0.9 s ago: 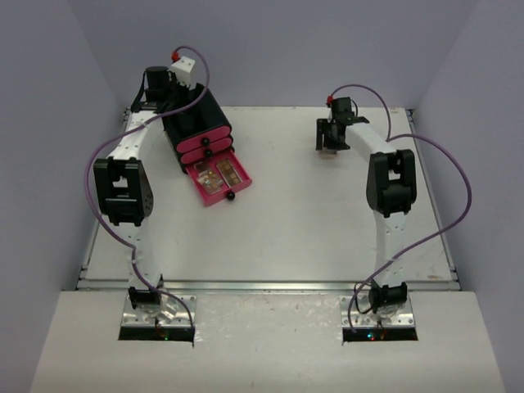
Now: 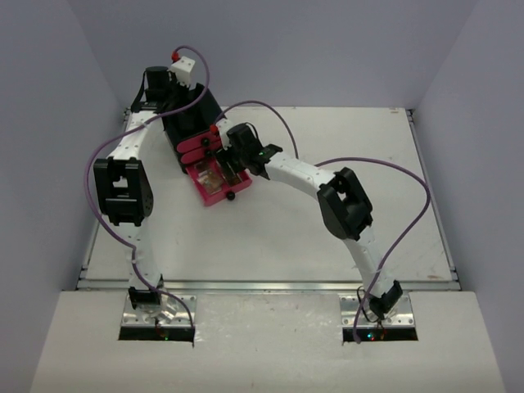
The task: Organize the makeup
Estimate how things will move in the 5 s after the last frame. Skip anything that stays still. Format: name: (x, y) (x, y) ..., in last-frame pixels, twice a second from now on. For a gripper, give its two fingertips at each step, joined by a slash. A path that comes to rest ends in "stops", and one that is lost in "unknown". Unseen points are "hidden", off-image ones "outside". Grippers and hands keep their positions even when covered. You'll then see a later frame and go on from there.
small eyeshadow palette: (228, 167) (215, 170) (215, 173) (216, 173) (219, 173) (219, 173) (219, 172) (215, 165) hidden hidden hidden
pink drawer with black knob: (219, 177) (219, 177) (219, 177) (219, 177) (219, 177) (219, 177) (218, 176) (213, 167) (205, 156) (201, 150) (201, 150)
robot's right gripper: (225, 168)/(238, 157) (223, 170)/(235, 158) (220, 173)/(232, 161) (218, 175)/(231, 162) (215, 167)/(231, 153) (233, 193)/(246, 185) (227, 205)/(238, 199) (229, 191)/(229, 191) (215, 171)/(215, 171) (214, 161)/(215, 161) (239, 174)/(256, 165)

